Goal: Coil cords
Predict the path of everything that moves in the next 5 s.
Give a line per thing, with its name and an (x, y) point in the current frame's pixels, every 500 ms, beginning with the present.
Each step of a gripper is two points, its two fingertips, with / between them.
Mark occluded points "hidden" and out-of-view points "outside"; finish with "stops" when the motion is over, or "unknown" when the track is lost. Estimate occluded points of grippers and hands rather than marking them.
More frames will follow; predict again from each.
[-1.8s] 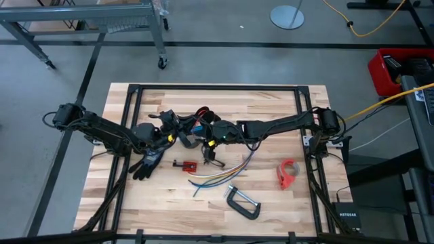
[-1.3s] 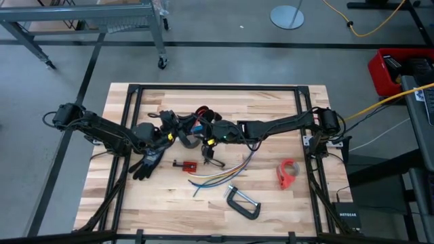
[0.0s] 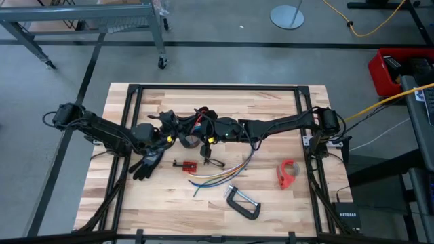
spool of red wire: (204, 115) (205, 118) (203, 125) (202, 129) (200, 129) (197, 122) (197, 118) (198, 123) (202, 142) (207, 150) (212, 154)
robot's left gripper: (199, 119)/(199, 119) (200, 119)/(200, 119) (199, 124)/(199, 124) (197, 132)/(197, 132) (193, 133)/(193, 133) (192, 125)/(192, 125) (191, 121)/(191, 121) (192, 126)/(192, 126) (195, 142)/(195, 142) (199, 160)/(199, 160) (201, 158)/(201, 158)
robot's right gripper: (191, 132)/(191, 132) (190, 140)/(190, 140) (198, 144)/(198, 144) (202, 136)/(202, 135) (221, 131)/(221, 131) (217, 162)/(217, 162) (218, 175)/(217, 175) (217, 173)/(214, 167) (226, 154)/(224, 149) (244, 143)/(243, 139) (239, 141)/(238, 138)

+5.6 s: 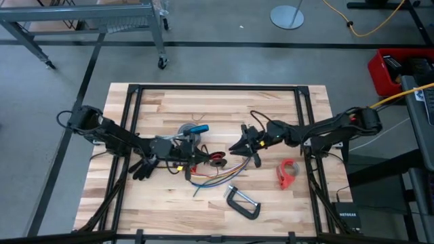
spool of red wire: (218, 159) (218, 163) (218, 162) (218, 163) (218, 163) (218, 163) (218, 163) (218, 162) (218, 161) (218, 156) (217, 147)
robot's left gripper: (213, 158)/(213, 158) (213, 161)/(213, 161) (213, 160)/(213, 160) (213, 161)/(213, 161) (213, 161)/(213, 161) (213, 161)/(213, 161) (213, 161)/(213, 161) (213, 160)/(213, 160) (213, 159)/(213, 160) (213, 153)/(213, 158) (210, 140)/(210, 144)
robot's right gripper: (229, 153)/(228, 150) (226, 160)/(224, 157) (226, 161)/(224, 158) (229, 166)/(227, 164) (226, 160)/(225, 157) (225, 160)/(224, 157) (223, 157)/(222, 154) (223, 159)/(223, 158) (223, 158)/(223, 158) (223, 156)/(223, 156) (225, 146)/(225, 146)

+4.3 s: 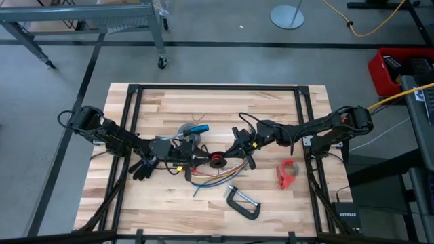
spool of red wire: (218, 160) (217, 151) (217, 142) (217, 134) (217, 129) (216, 129) (217, 134) (218, 138) (221, 139) (227, 144) (233, 148)
robot's left gripper: (213, 155)/(213, 158) (211, 145)/(212, 150) (209, 142)/(210, 146) (209, 142)/(210, 145) (210, 142)/(211, 146) (212, 143)/(213, 146) (211, 142)/(211, 142) (208, 137)/(208, 137) (209, 142)/(209, 142) (208, 147)/(208, 147) (205, 149)/(205, 149)
robot's right gripper: (223, 158)/(223, 158) (224, 150)/(224, 150) (224, 138)/(224, 138) (223, 132)/(223, 132) (222, 126)/(222, 126) (221, 125)/(221, 125) (222, 131)/(222, 131) (225, 139)/(225, 139) (225, 125)/(225, 125) (221, 117)/(221, 117) (232, 138)/(232, 138)

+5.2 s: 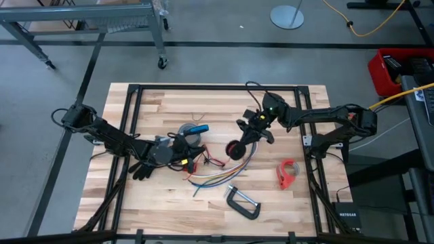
spool of red wire: (235, 150) (231, 146) (227, 139) (221, 125) (218, 117) (224, 130) (238, 145) (243, 148) (243, 148) (238, 145) (236, 144)
robot's left gripper: (205, 149)/(205, 149) (206, 143)/(206, 143) (206, 130)/(206, 130) (212, 130)/(212, 130) (213, 150)/(213, 150) (207, 156)/(207, 156) (202, 153)/(202, 153) (201, 163)/(202, 164) (207, 165)/(208, 169) (210, 149)/(212, 153) (218, 149)/(220, 153)
robot's right gripper: (239, 147)/(239, 147) (240, 151)/(240, 151) (233, 141)/(233, 141) (226, 125)/(226, 125) (223, 115)/(223, 115) (229, 130)/(229, 130) (244, 143)/(244, 143) (247, 144)/(247, 144) (246, 144)/(246, 144) (242, 142)/(242, 142) (239, 140)/(239, 140)

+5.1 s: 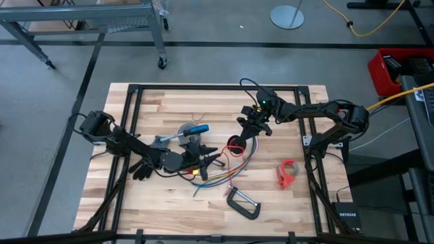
spool of red wire: (236, 144) (230, 141) (226, 140) (224, 144) (222, 142) (221, 141) (221, 141) (224, 146) (223, 143) (217, 135) (211, 126)
robot's left gripper: (218, 149)/(220, 154) (215, 154)/(217, 159) (216, 151)/(217, 156) (215, 150)/(217, 154) (215, 148)/(217, 153) (215, 145)/(218, 149) (216, 146)/(217, 147) (216, 151)/(216, 151) (216, 149)/(216, 149) (225, 143)/(225, 143) (226, 156)/(226, 156)
robot's right gripper: (240, 141)/(240, 141) (235, 138)/(235, 138) (231, 136)/(231, 136) (227, 140)/(227, 140) (226, 138)/(226, 138) (226, 137)/(226, 137) (226, 138)/(226, 138) (229, 143)/(229, 143) (228, 139)/(228, 139) (223, 131)/(223, 131) (217, 121)/(217, 121)

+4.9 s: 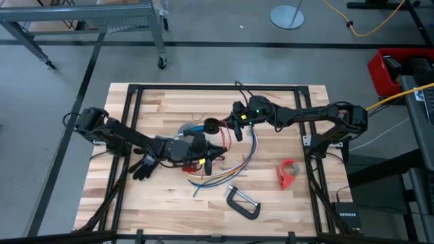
spool of red wire: (212, 126) (211, 128) (213, 129) (225, 146) (233, 152) (233, 152) (234, 150) (231, 153) (230, 153) (228, 151) (227, 150)
robot's left gripper: (227, 152)/(227, 152) (220, 166)/(220, 166) (211, 166)/(211, 166) (209, 164)/(209, 164) (209, 165)/(209, 165) (208, 172)/(210, 176) (216, 152)/(219, 155) (222, 147)/(224, 150) (222, 147)/(224, 150) (223, 146)/(224, 148) (223, 146)/(223, 146)
robot's right gripper: (218, 123)/(218, 123) (217, 125)/(217, 125) (219, 125)/(219, 125) (230, 142)/(230, 142) (238, 148)/(238, 148) (237, 147)/(237, 147) (238, 146)/(238, 146) (235, 148)/(235, 148) (232, 147)/(232, 147) (230, 146)/(230, 146) (230, 145)/(229, 145)

